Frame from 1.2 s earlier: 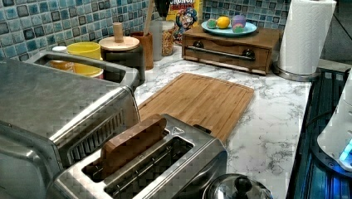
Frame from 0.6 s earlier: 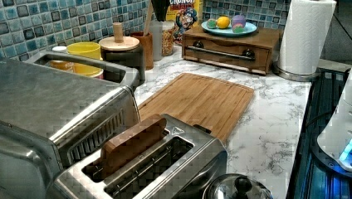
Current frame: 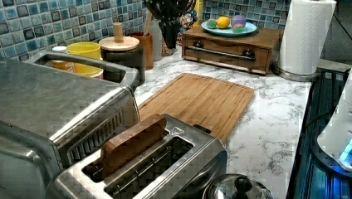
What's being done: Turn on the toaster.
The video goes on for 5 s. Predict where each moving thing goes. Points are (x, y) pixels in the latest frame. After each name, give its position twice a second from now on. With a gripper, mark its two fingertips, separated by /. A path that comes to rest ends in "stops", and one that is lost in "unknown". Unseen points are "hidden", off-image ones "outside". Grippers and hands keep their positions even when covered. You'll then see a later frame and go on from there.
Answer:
brown toast slice: (134, 147) (134, 147) (134, 147) (134, 147) (134, 147) (134, 147) (134, 147) (133, 153) (132, 159) (131, 162) (131, 162)
black robot gripper: (170, 49)/(173, 48) (181, 60)/(184, 59) (188, 70)/(190, 69) (195, 80)/(198, 79) (197, 94)/(200, 93) (197, 108)/(200, 107) (199, 125)/(202, 124) (199, 139)/(202, 138) (200, 152)/(203, 150) (202, 158)/(204, 157) (200, 156)/(203, 155)

